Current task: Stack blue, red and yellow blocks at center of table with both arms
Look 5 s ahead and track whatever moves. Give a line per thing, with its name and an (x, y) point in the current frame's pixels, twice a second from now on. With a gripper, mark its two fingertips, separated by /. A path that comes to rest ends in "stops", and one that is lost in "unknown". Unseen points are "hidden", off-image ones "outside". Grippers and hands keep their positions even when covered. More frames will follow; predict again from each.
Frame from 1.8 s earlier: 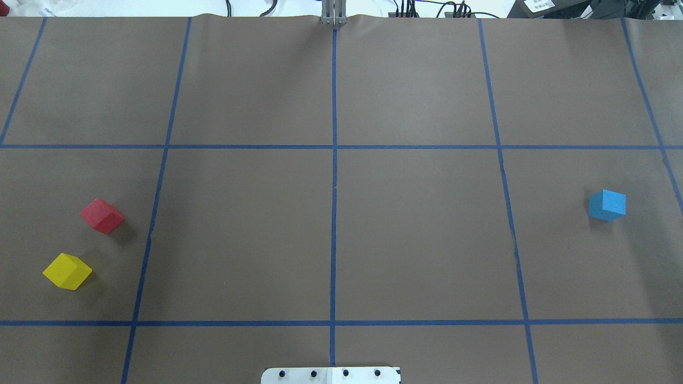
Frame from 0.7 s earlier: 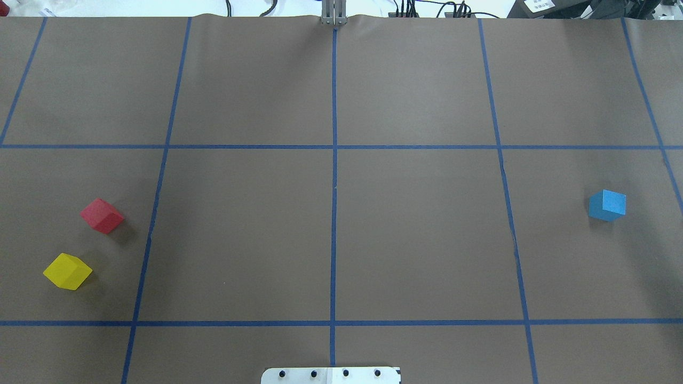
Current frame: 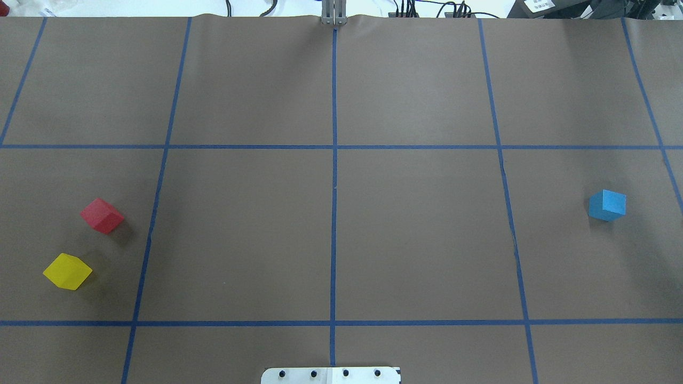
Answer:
blue block: (607, 205) (607, 205) (607, 205) (607, 205) (606, 205) (603, 201) (541, 169) (436, 160) (344, 169) (326, 178) (331, 185)
robot's right gripper: outside (665, 127)/outside (611, 179)/(657, 187) (598, 199)/(640, 209) (588, 199)/(627, 207) (591, 200)/(614, 202) (535, 172)/(557, 167) (423, 160)/(445, 155) (320, 166)/(342, 164) (314, 184)/(336, 182) (321, 184)/(344, 182)

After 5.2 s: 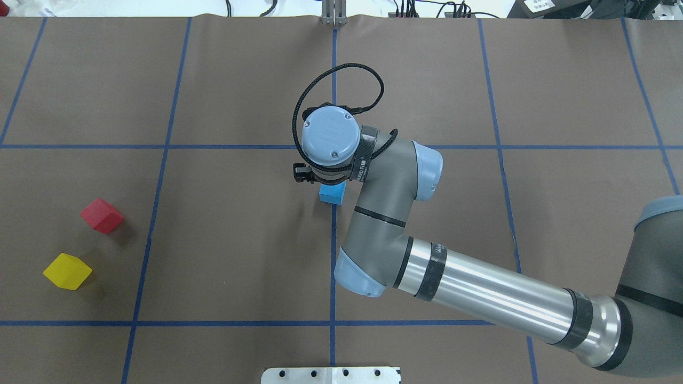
red block: (102, 215) (102, 215) (102, 215) (102, 215) (102, 215) (102, 215) (106, 213) (112, 209) (170, 174) (231, 143) (269, 155)
robot's left gripper: outside outside outside (19, 139)/(50, 154) (83, 177)/(111, 195) (94, 192)/(121, 212) (95, 206)/(120, 225) (105, 205)/(121, 217) (149, 162)/(168, 173) (238, 134)/(261, 142) (305, 160)/(329, 166)
robot's right gripper: (315, 179)/(347, 176) (331, 129)/(372, 129) (429, 71)/(472, 67) (568, 70)/(610, 58) (674, 85)/outside outside outside outside outside outside outside

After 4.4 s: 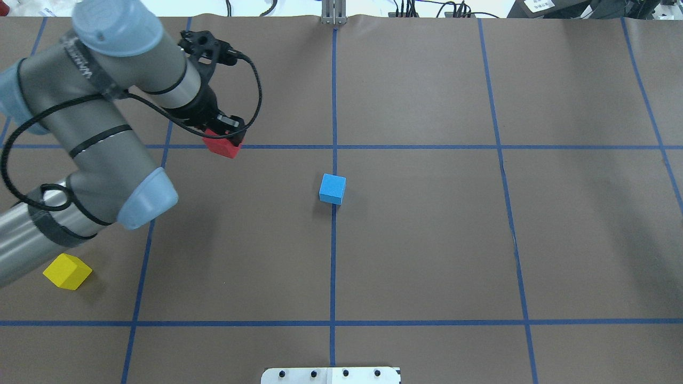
red block: (224, 141) (261, 153) (299, 165) (327, 174) stops
robot's left gripper: (217, 134)/(240, 143) (300, 154)/(324, 161) (312, 168)/(336, 175) (318, 169)/(341, 176) (314, 169)/(350, 179) (301, 160)/(341, 172) (179, 158)/(216, 181) (54, 210)/(86, 235) (35, 241)/(68, 260) (59, 258)/(92, 277) (47, 252)/(78, 273)

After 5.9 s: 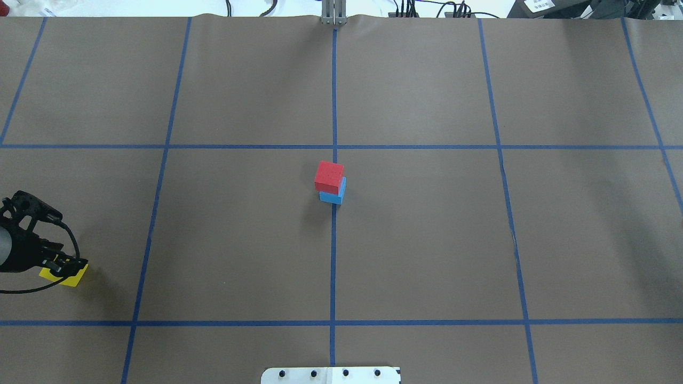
yellow block: (64, 269) (65, 269) (105, 236) (179, 204) (259, 173) (318, 157) (323, 163) (327, 169) stops
robot's left gripper: (59, 248)/(86, 266) (67, 252)/(84, 264) (98, 224)/(118, 234) (196, 163)/(219, 173) (280, 130)/(304, 137) (313, 143)/(336, 152) (320, 154)/(343, 163) stops

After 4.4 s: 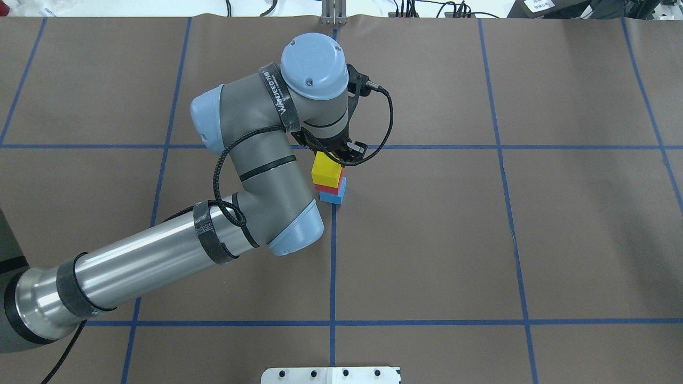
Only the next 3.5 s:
robot's left gripper: (321, 154)/(344, 163) (321, 154)/(344, 163) (314, 146)/(354, 160) (265, 120)/(306, 137) (77, 78)/(113, 107) outside outside outside

